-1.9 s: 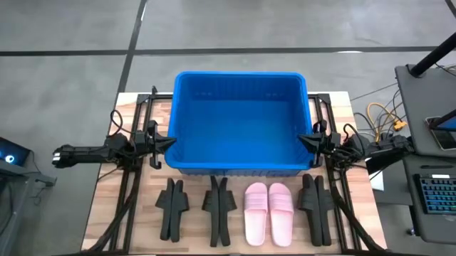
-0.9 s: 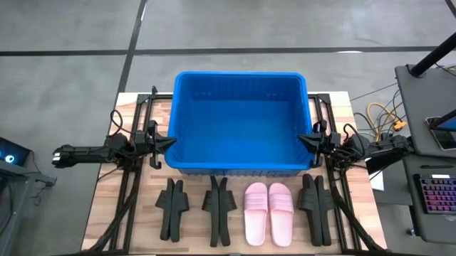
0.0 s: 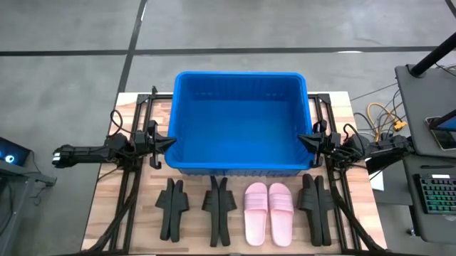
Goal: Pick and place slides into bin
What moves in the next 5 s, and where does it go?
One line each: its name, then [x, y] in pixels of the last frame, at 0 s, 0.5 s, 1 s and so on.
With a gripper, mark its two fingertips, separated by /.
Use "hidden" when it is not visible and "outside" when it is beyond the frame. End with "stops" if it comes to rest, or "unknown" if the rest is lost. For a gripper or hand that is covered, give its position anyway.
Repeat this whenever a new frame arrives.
robot's left gripper: [179, 142]/[179, 142] [179, 142]/[179, 142] [178, 140]/[178, 140] [173, 130]/[173, 130] [173, 125]/[173, 127] [165, 106]/[166, 112] [165, 98]/[166, 105] [189, 86]/[191, 94] [191, 92]/[192, 99] [197, 101]/[197, 108] [201, 103]/[202, 110]
robot's right gripper: [297, 135]/[297, 135] [297, 135]/[297, 135] [297, 135]/[297, 135] [319, 122]/[319, 122] [321, 117]/[320, 112] [313, 115]/[313, 107] [322, 109]/[321, 101] [327, 111]/[325, 103] [308, 133]/[305, 126] [297, 154]/[295, 147] [292, 176]/[290, 168]

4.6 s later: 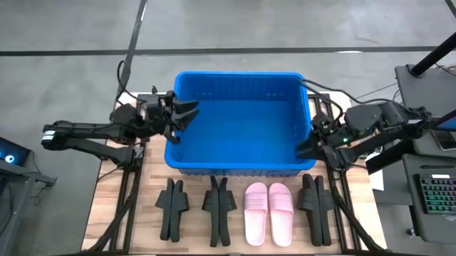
robot's left gripper: [199, 102]/[200, 109] [201, 103]/[202, 110] [201, 105]/[202, 112] [202, 123]/[200, 131] [188, 148]/[185, 153] [176, 168]/[175, 173] [165, 183]/[166, 190] [154, 192]/[156, 200] [149, 201]/[151, 209] [148, 204]/[151, 211] [151, 203]/[155, 209]
robot's right gripper: [296, 157]/[294, 151] [291, 177]/[290, 169] [287, 187]/[288, 178] [273, 178]/[275, 169] [275, 134]/[280, 125] [298, 111]/[304, 104] [302, 104]/[308, 98] [302, 104]/[308, 98] [300, 106]/[307, 99] stops

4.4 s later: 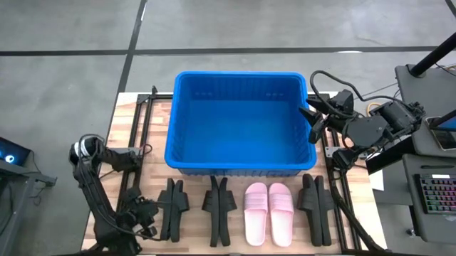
black slide sandal: [165, 208] [166, 207] [166, 207] [167, 207] [164, 207] [159, 208] [152, 209] [150, 204] [171, 176] [194, 147] [217, 122]
robot's left gripper: [150, 203]/[153, 210] [151, 203]/[155, 210] [152, 198]/[156, 204] [158, 198]/[162, 204] [158, 200]/[159, 200] [152, 202]/[152, 202] [148, 199]/[148, 199] [145, 200]/[145, 200] [165, 173]/[165, 173] [186, 132]/[186, 132] [210, 111]/[210, 111]

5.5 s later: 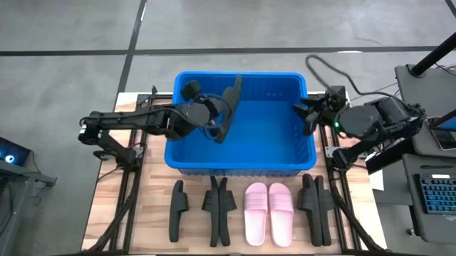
black slide sandal: [228, 108] [233, 100] [247, 94] [252, 93] [252, 93] [251, 99] [250, 113] [250, 122] [252, 121] [253, 115] [249, 104]
robot's left gripper: [220, 97]/[220, 97] [227, 92]/[227, 92] [241, 87]/[241, 87] [247, 87]/[247, 87] [249, 85]/[249, 86] [232, 76]/[237, 84] [228, 98]/[230, 109] [237, 109]/[237, 120] [243, 105]/[243, 113] [245, 102]/[245, 102] [239, 92]/[239, 92]
robot's right gripper: [292, 104]/[299, 99] [281, 86]/[287, 85] [273, 78]/[278, 79] [269, 80]/[275, 81] [272, 79]/[273, 79] [278, 83]/[278, 83] [272, 98]/[272, 98] [265, 99]/[265, 99] [266, 100]/[266, 100] [267, 96]/[268, 95] [283, 81]/[285, 76]

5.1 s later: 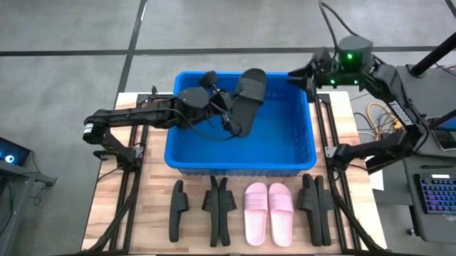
black slide sandal: [248, 102] [252, 96] [250, 93] [252, 94] [255, 94] [259, 94] [265, 93] [283, 95] [276, 114] stops
robot's left gripper: [239, 91]/[239, 91] [244, 86]/[244, 86] [242, 84]/[242, 84] [245, 85]/[245, 85] [248, 87]/[248, 87] [251, 89]/[251, 89] [245, 82]/[249, 90] [215, 69]/[223, 81] [187, 58]/[197, 71] stops
robot's right gripper: [286, 81]/[288, 75] [282, 94]/[284, 86] [269, 99]/[271, 88] [260, 99]/[261, 87] [263, 89]/[264, 77] [265, 81]/[266, 77] [273, 75]/[273, 75] [289, 79]/[289, 79] [279, 99]/[279, 99] [280, 99]/[280, 99] [277, 103]/[277, 103]

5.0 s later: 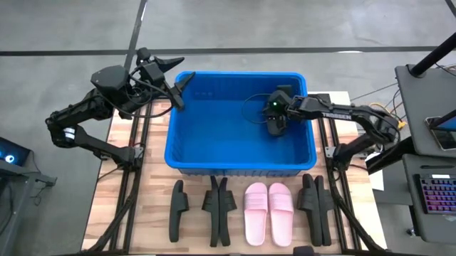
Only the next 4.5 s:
robot's left gripper: [184, 59]/[194, 71] [185, 59]/[195, 72] [186, 59]/[195, 72] [187, 60]/[196, 72] [188, 61]/[197, 73] [188, 63]/[197, 75] [189, 63]/[198, 76] [212, 96]/[214, 111] [216, 143]/[217, 154] [199, 186]/[202, 198]
robot's right gripper: [277, 103]/[277, 103] [279, 104]/[279, 104] [280, 107]/[280, 103] [284, 112]/[285, 103] [283, 113]/[285, 100] [267, 107]/[270, 100] [265, 94]/[266, 93] [287, 76]/[287, 76] [298, 84]/[298, 84] [297, 92]/[297, 92]

